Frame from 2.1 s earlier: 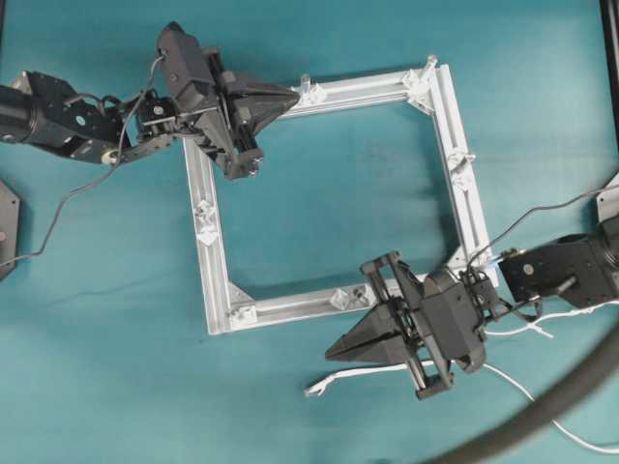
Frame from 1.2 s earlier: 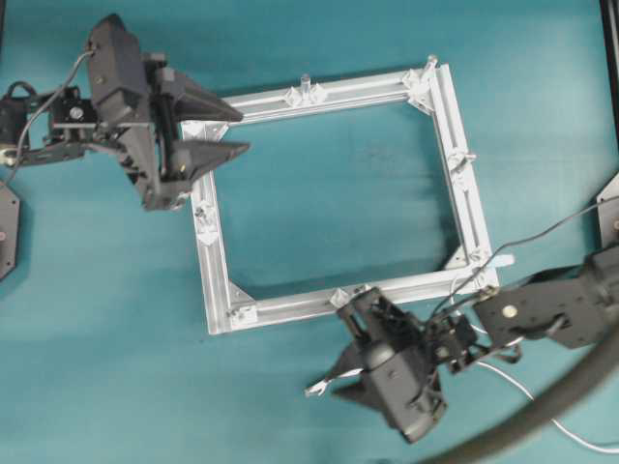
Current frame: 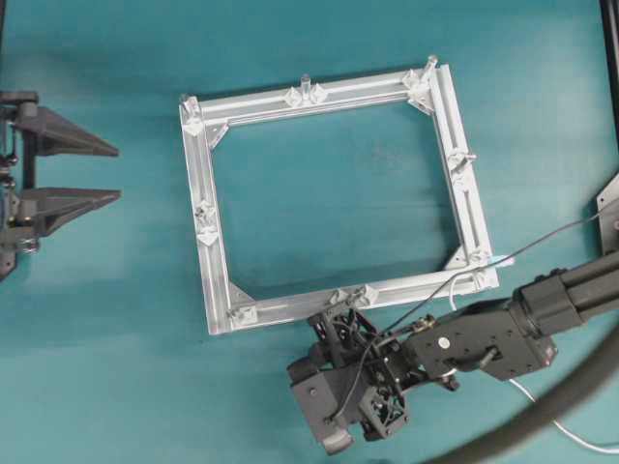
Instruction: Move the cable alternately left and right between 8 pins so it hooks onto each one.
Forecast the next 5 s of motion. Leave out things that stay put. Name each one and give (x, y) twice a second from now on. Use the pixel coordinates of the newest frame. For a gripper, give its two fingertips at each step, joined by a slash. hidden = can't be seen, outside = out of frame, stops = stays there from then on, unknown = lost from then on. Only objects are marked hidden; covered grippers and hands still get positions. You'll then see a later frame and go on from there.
white cable: (507, 360) (507, 360) (520, 358) (529, 353) (522, 345) (512, 343) (496, 341) (483, 344) (466, 344) (453, 341) (441, 334)
left gripper: (119, 153)/(121, 194) (95, 160)/(96, 200) (91, 161)/(93, 201) (90, 162)/(91, 202) (83, 164)/(84, 204) (76, 164)/(76, 206) stops
right gripper: (350, 367)/(356, 380) (355, 372)/(357, 376) (402, 340)/(402, 344) (439, 291)/(438, 295) (403, 243)/(401, 247) (351, 231)/(350, 235) (330, 254)/(330, 258) (305, 318)/(306, 322) (263, 361)/(265, 365) (217, 365)/(218, 369) (196, 303)/(195, 307)

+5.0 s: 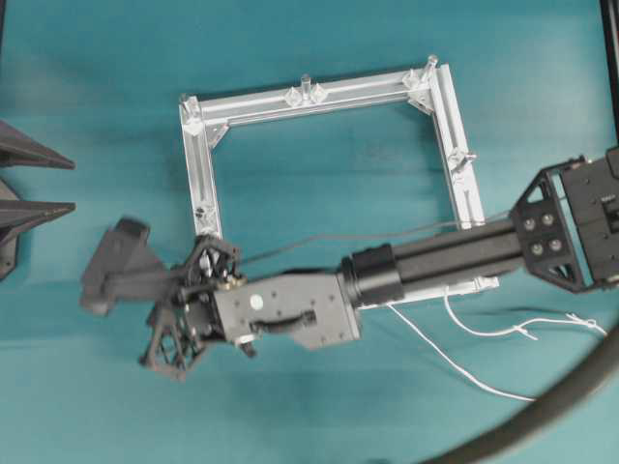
white cable: (441, 334) (431, 323) (418, 311) (402, 303) (387, 299) (372, 296) (359, 293) (352, 289) (349, 286) (347, 283) (339, 274)
right gripper: (196, 304)/(195, 308) (232, 257)/(230, 260) (254, 205)/(251, 208) (234, 170)/(231, 173) (200, 153)/(198, 156) (172, 131)/(170, 134) (171, 98)/(168, 101) (181, 81)/(178, 84) (203, 82)/(200, 85) (232, 97)/(230, 100) (263, 126)/(260, 129)

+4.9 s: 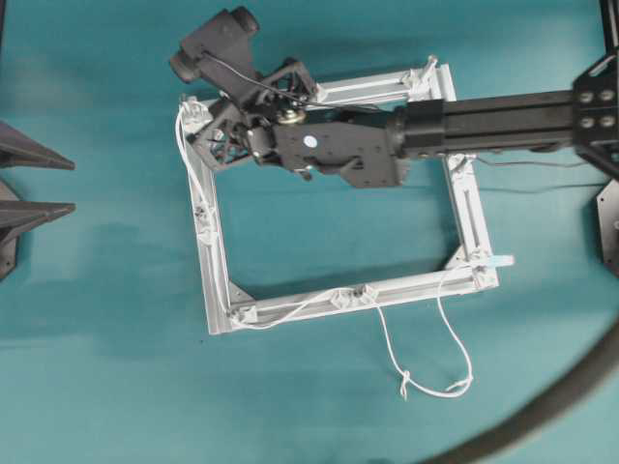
white cable: (340, 276) (335, 267) (333, 265) (326, 257) (320, 243) (315, 228) (309, 213) (306, 208) stops
right gripper: (255, 120)/(252, 123) (284, 143)/(281, 146) (281, 157)/(279, 160) (311, 170)/(308, 172) (365, 157)/(362, 160) (424, 139)/(421, 142) (480, 117)/(477, 120) (493, 83)/(490, 85) (496, 63)/(493, 66) stops

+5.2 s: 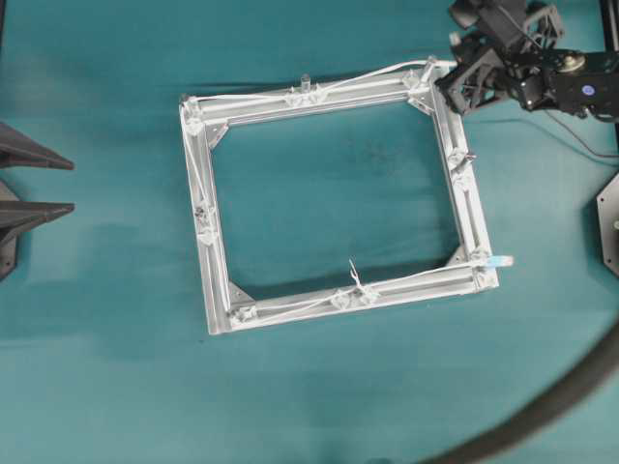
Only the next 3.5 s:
right gripper: (495, 65)/(492, 68) (474, 91)/(470, 92) (484, 93)/(469, 96) (494, 95)/(469, 100) (498, 99)/(471, 109) (496, 104)/(479, 124) (494, 110)/(486, 139) (492, 113)/(490, 148)

